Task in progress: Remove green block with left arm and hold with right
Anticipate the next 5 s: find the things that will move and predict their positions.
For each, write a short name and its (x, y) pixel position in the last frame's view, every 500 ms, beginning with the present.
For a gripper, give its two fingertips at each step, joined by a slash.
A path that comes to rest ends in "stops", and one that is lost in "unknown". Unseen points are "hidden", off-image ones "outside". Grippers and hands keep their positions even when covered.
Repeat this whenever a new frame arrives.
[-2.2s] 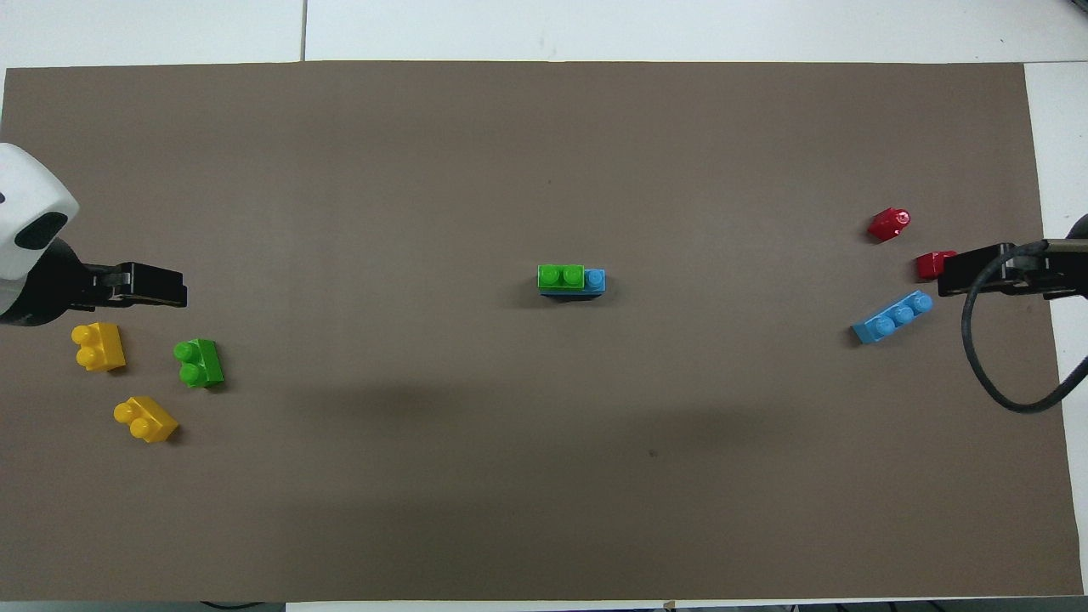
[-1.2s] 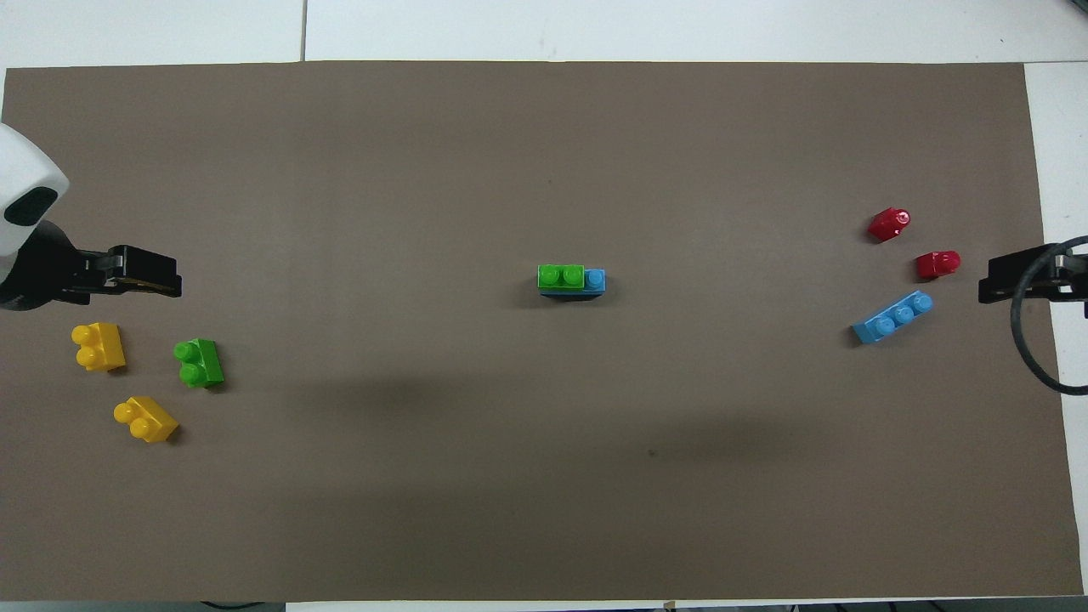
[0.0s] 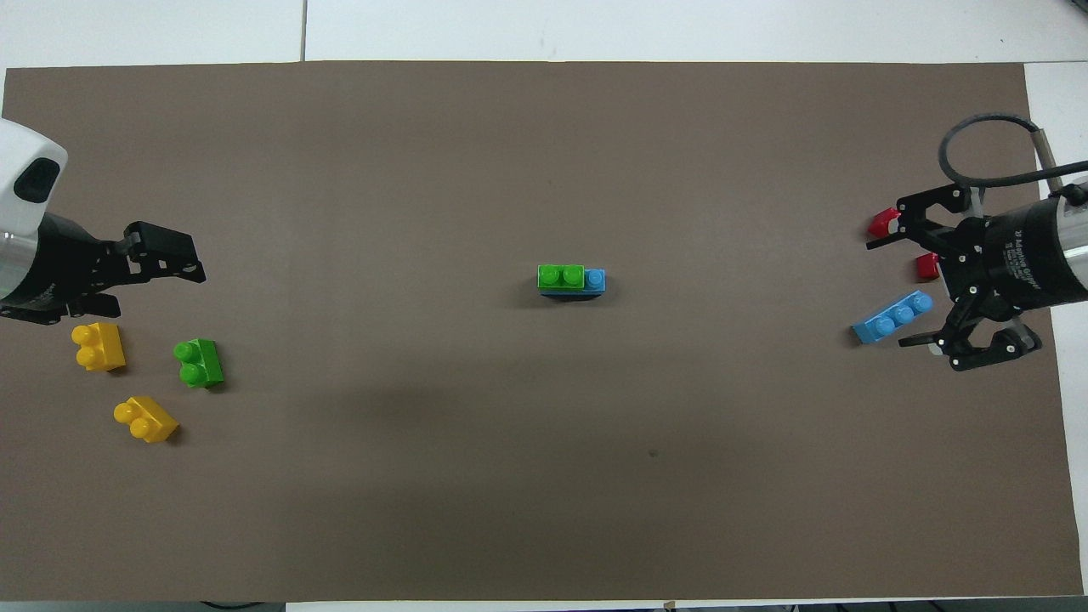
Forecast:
robot's left gripper: (194, 271)/(114, 304) (270, 250)/(212, 311) (361, 251)/(335, 330) (448, 292)/(442, 370) (504, 298)/(506, 368) (537, 275)/(543, 342) (552, 261)/(561, 324) (548, 257)/(558, 319) (546, 256)/(558, 318) stops
robot's right gripper: (905, 335)/(874, 248) (852, 335)/(828, 253) (771, 311)/(759, 236) (694, 307)/(683, 237) (650, 310)/(645, 244) (619, 308)/(618, 246) (607, 308)/(607, 249) (600, 308)/(600, 249) (600, 306)/(601, 248) (592, 309)/(592, 252) (594, 301)/(594, 258)

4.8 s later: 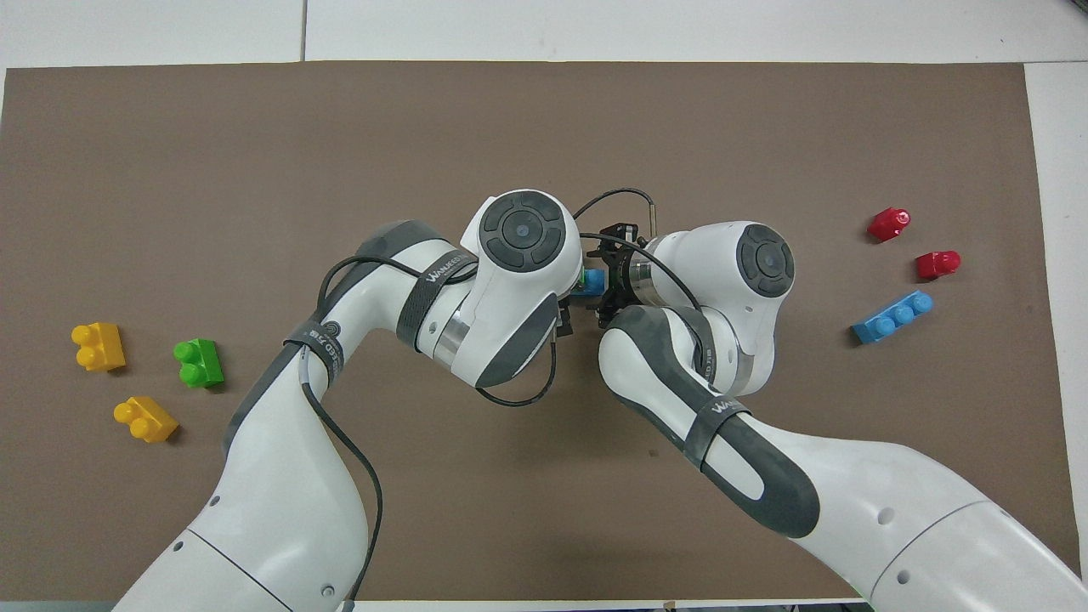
green block: (561, 277) (560, 276) (558, 272) (559, 272) hidden (513, 268) (437, 277) (363, 278) (301, 281) (231, 290) (223, 294)
long blue block: (571, 284) (570, 280) (568, 277) (568, 275) (568, 275) (586, 259) (660, 232) (744, 217) (784, 226) (825, 239) (834, 243)
robot's left gripper: (544, 251)/(557, 311) (543, 250)/(556, 310) (540, 253)/(553, 308) (543, 261)/(547, 284) (541, 255)/(545, 279) (503, 262)/(506, 289) (424, 265)/(420, 289) (341, 261)/(332, 283) (266, 262)/(252, 281) (224, 268)/(208, 286) (214, 271)/(199, 288)
robot's right gripper: (594, 304)/(594, 254) (591, 289)/(591, 268) (589, 286)/(589, 265) (589, 285)/(590, 263) (589, 283)/(590, 262) (592, 282)/(593, 261) (680, 232)/(678, 209) (769, 228)/(765, 205) (828, 239)/(823, 217) (837, 245)/(832, 224) (848, 248)/(843, 227)

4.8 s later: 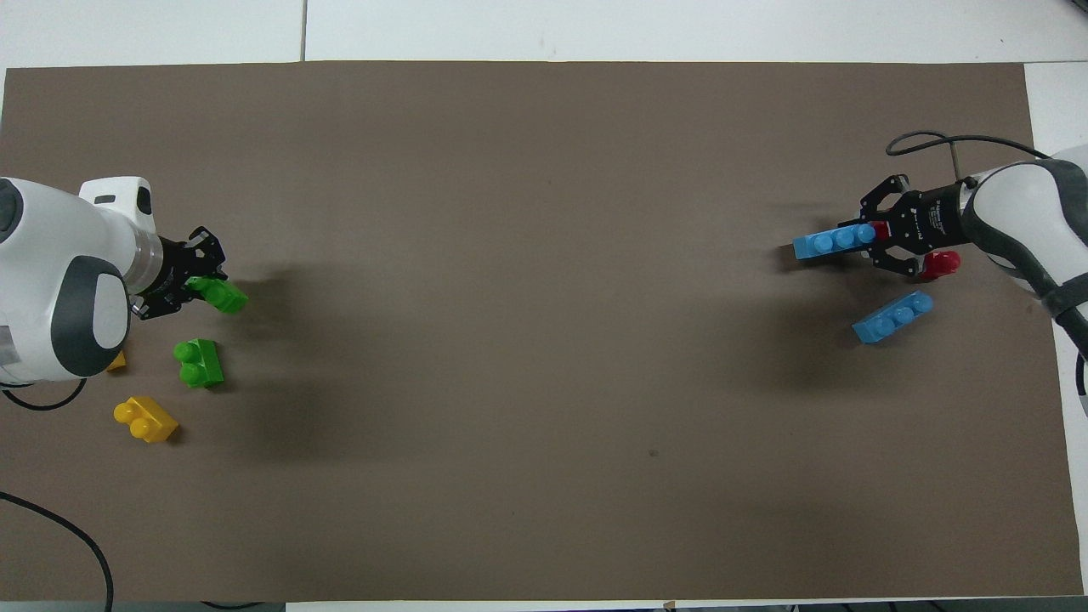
robot's left gripper: (217, 273)/(201, 290) (221, 271)/(206, 288) (224, 271)/(208, 287) (224, 270)/(208, 287) (218, 271)/(202, 287) (225, 260)/(182, 302) (203, 250)/(156, 295) (188, 213)/(129, 260) (148, 207)/(58, 221) (162, 237)/(75, 252) (140, 284)/(46, 301)
robot's right gripper: (847, 247)/(842, 226) (847, 251)/(843, 230) (853, 257)/(847, 227) (860, 262)/(851, 215) (888, 245)/(879, 186) (957, 214)/(925, 152) (988, 206)/(913, 182) (1010, 230)/(918, 237) (1032, 240)/(938, 244) (1048, 243)/(952, 245) (1047, 244)/(952, 247)

